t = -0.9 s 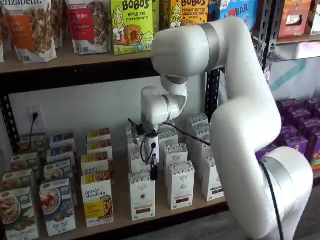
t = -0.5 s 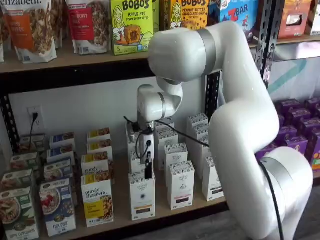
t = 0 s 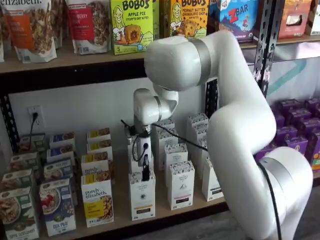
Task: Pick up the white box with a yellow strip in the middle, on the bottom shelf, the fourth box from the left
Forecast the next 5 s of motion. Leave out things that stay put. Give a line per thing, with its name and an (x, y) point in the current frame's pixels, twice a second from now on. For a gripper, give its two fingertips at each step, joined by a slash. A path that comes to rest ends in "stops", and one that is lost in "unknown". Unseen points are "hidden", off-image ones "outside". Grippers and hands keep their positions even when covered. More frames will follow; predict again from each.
gripper: (146, 178)/(141, 165) (145, 180)/(141, 166) (146, 181)/(142, 168) (147, 183)/(143, 170) (147, 186)/(143, 173) (146, 189)/(142, 175) (145, 190)/(141, 179) (142, 190)/(140, 181) (142, 190)/(140, 182) (145, 191)/(143, 183) (147, 193)/(144, 185)

